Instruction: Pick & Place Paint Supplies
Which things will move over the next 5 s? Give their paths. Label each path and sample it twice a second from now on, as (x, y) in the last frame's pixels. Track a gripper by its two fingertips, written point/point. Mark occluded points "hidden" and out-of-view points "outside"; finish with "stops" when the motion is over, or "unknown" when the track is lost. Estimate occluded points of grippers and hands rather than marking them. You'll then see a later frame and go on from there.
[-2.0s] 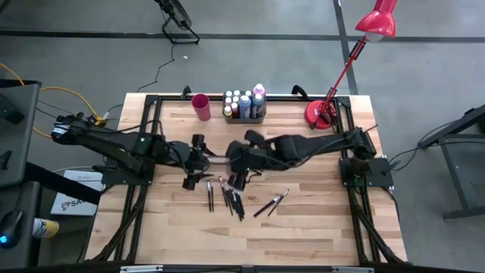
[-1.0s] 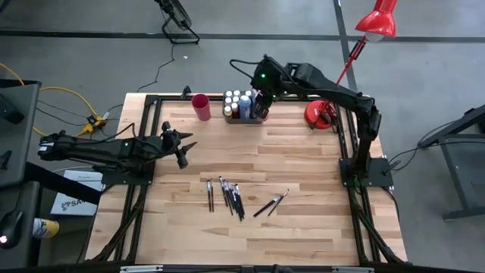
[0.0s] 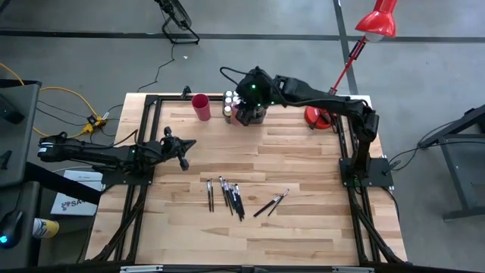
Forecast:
robot's left gripper: (196, 141)/(196, 141) (197, 143)/(197, 143) (197, 143)/(197, 143) (197, 144)/(197, 144) (197, 144)/(197, 144) (197, 144)/(197, 144) (197, 144)/(197, 144) (196, 144)/(197, 144) (196, 144)/(196, 144) (199, 156)/(199, 156) (200, 162)/(200, 162)
robot's right gripper: (236, 105)/(238, 101) (236, 102)/(239, 97) (234, 102)/(238, 98) (237, 99)/(240, 95) (237, 102)/(240, 98) (238, 107)/(242, 103) (237, 110)/(242, 103) (239, 105)/(247, 95) (274, 120)/(283, 112) (293, 160)/(295, 148) (298, 189)/(296, 176)

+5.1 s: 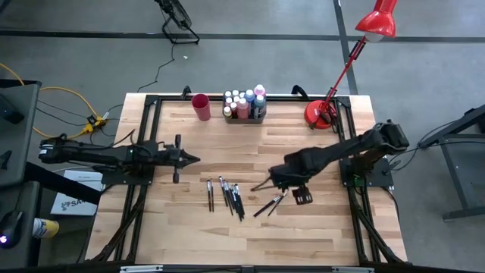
black paintbrush: (278, 202) (278, 202) (278, 202) (278, 202) (278, 202) (278, 202) (276, 201) (278, 195) (280, 175) (255, 150) (238, 148)
black paintbrush: (268, 206) (268, 206) (268, 206) (268, 206) (268, 206) (268, 206) (266, 196) (266, 152) (286, 128) (294, 112) (294, 112)
thin black paintbrush: (266, 206) (266, 206) (266, 206) (266, 206) (266, 206) (266, 206) (264, 197) (257, 154) (269, 131) (271, 122) (271, 122)
robot's left gripper: (200, 161)/(200, 161) (198, 160)/(198, 160) (198, 160)/(198, 160) (198, 160)/(198, 160) (198, 160)/(198, 160) (198, 160)/(198, 160) (198, 160)/(198, 160) (198, 160)/(198, 160) (197, 150)/(197, 150) (208, 136)/(210, 145) (226, 134)/(226, 146)
robot's right gripper: (296, 191)/(293, 179) (292, 196)/(288, 185) (292, 196)/(286, 185) (289, 196)/(283, 185) (288, 195)/(285, 189) (289, 193)/(288, 191) (290, 192)/(289, 192) (291, 191)/(291, 191) (291, 160)/(291, 160) (267, 135)/(267, 135) (248, 128)/(248, 128)

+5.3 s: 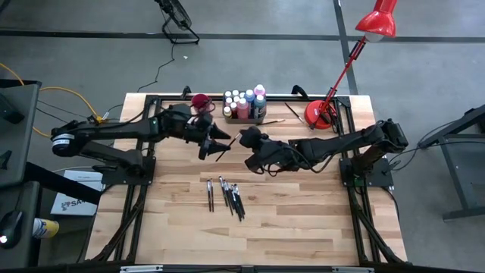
black paintbrush: (228, 147) (226, 152) (229, 146) hidden hidden hidden (203, 98) (203, 101) (202, 105) hidden hidden
robot's left gripper: (231, 138)/(230, 148) (235, 137)/(235, 145) (237, 141)/(237, 144) (238, 142)/(238, 142) (238, 137)/(238, 137) (227, 102)/(227, 102) (207, 85)/(207, 86) (208, 84)/(208, 84) (206, 82)/(209, 84) stops
robot's right gripper: (241, 131)/(241, 131) (238, 135)/(238, 135) (236, 137)/(236, 137) (236, 136)/(236, 136) (240, 131)/(240, 125) (253, 120)/(260, 109) (254, 118)/(261, 108) (254, 115)/(262, 105) (255, 115)/(262, 105) (268, 104)/(279, 98) (296, 111)/(306, 105)

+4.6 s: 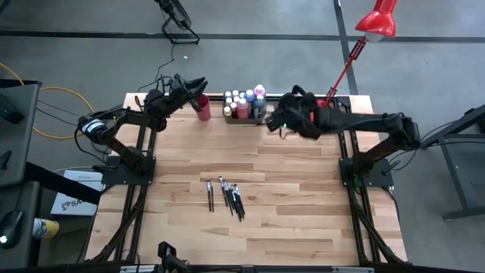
robot's right gripper: (274, 106)/(285, 100) (296, 113)/(305, 107) (299, 121)/(307, 116) (296, 125)/(304, 120) (298, 128)/(305, 123) (301, 126)/(307, 122) (303, 127)/(306, 124) (302, 127)/(303, 126) (302, 127)/(302, 127) (308, 122)/(308, 122) (303, 130)/(303, 130)

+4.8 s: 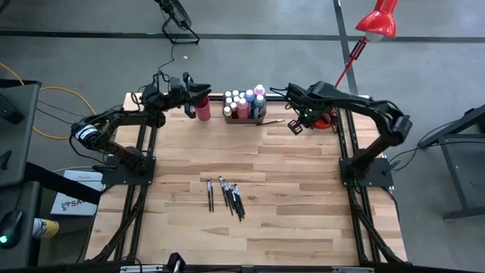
black paintbrush: (295, 111) (277, 113) (266, 103) (255, 93) (248, 100) (246, 99) (245, 100) (244, 98) (221, 94) (198, 90) (201, 98)
robot's left gripper: (210, 86)/(211, 90) (220, 84)/(220, 90) (237, 87)/(237, 100) (250, 100)/(250, 104) (253, 111)/(251, 112) (253, 111)/(251, 111) (252, 111)/(252, 111) (250, 107)/(250, 107) (234, 90)/(234, 91) (215, 75)/(215, 76) (203, 81)/(204, 81)
robot's right gripper: (308, 124)/(308, 124) (282, 127)/(282, 127) (261, 119)/(261, 119) (258, 115)/(258, 115) (249, 121)/(249, 121) (249, 119)/(249, 119) (249, 120)/(249, 120) (250, 123)/(251, 123) (260, 109)/(260, 109) (265, 102)/(266, 101) (266, 101)/(268, 99)

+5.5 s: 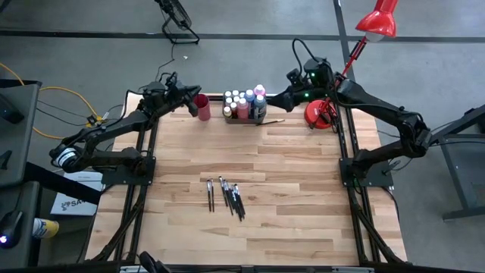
thin black paintbrush: (271, 122) (271, 122) (271, 122) (271, 122) (271, 122) (271, 122) (271, 122) (271, 122) (275, 130) (278, 138) (268, 139)
robot's left gripper: (200, 87)/(201, 88) (198, 83)/(201, 87) (201, 79)/(204, 83) (202, 81)/(205, 85) (202, 81)/(205, 85) (203, 83)/(206, 87) (203, 83)/(206, 87) (203, 83)/(206, 87) (203, 83)/(206, 87) (203, 84)/(206, 88) (214, 94)/(215, 100)
robot's right gripper: (267, 101)/(271, 98) (273, 105)/(278, 99) (287, 107)/(291, 98) (287, 122)/(286, 114) (287, 124)/(286, 118) (284, 124)/(283, 119) (284, 124)/(283, 122) (284, 123)/(284, 123) (289, 123)/(289, 123) (298, 142)/(298, 142) (282, 146)/(282, 146)

